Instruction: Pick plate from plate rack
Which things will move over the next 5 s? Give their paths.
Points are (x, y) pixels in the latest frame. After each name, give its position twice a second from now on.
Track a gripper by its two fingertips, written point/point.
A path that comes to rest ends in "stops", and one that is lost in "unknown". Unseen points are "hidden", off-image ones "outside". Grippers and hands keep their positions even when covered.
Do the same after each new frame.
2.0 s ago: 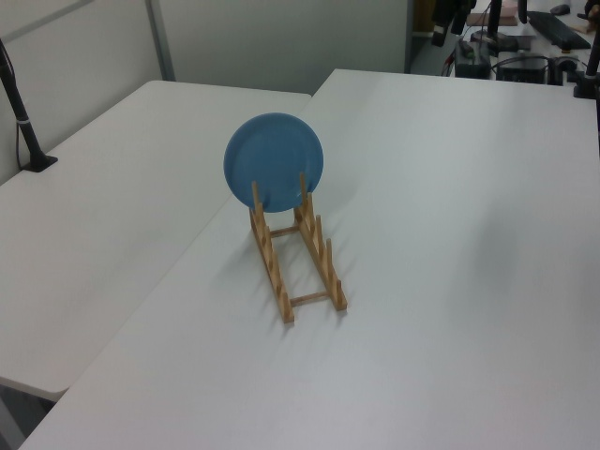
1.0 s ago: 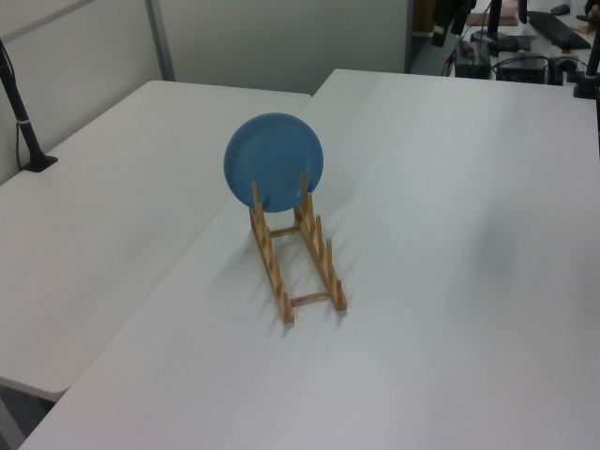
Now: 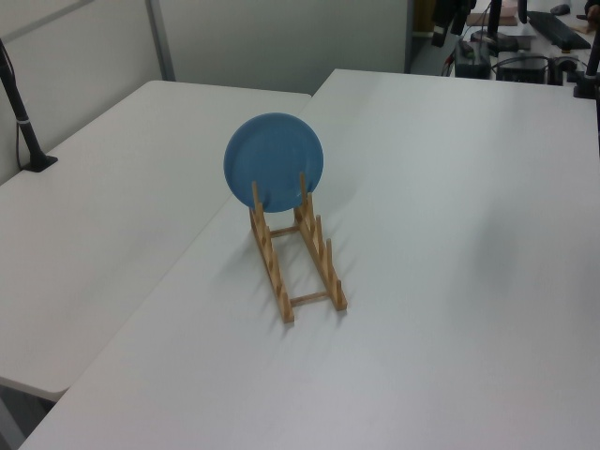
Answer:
gripper: (455, 35)/(437, 46) (455, 35)/(437, 46) (454, 35)/(443, 49) (453, 23)/(451, 40) (410, 18)/(401, 36) (352, 66)/(332, 86) (325, 93)/(300, 113) (317, 107)/(294, 127) (312, 113)/(293, 130) (304, 125)/(292, 137) (299, 130)/(296, 134)

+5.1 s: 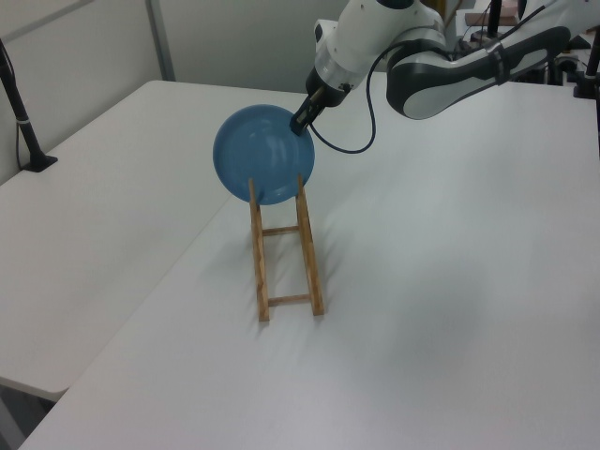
blue plate: (263, 155) (258, 132) (270, 88) (342, 89) (422, 108) (459, 136) (464, 161) (461, 176) (460, 183) (459, 187) (459, 188)
gripper: (298, 130)/(296, 133) (294, 111)/(292, 113) (307, 67)/(304, 69) (366, 60)/(365, 61) (439, 76)/(439, 78) (470, 103)/(471, 104) (468, 137)/(468, 138) (468, 150)/(469, 151) (466, 161)/(466, 165) (466, 139)/(466, 151) (469, 87)/(455, 95)

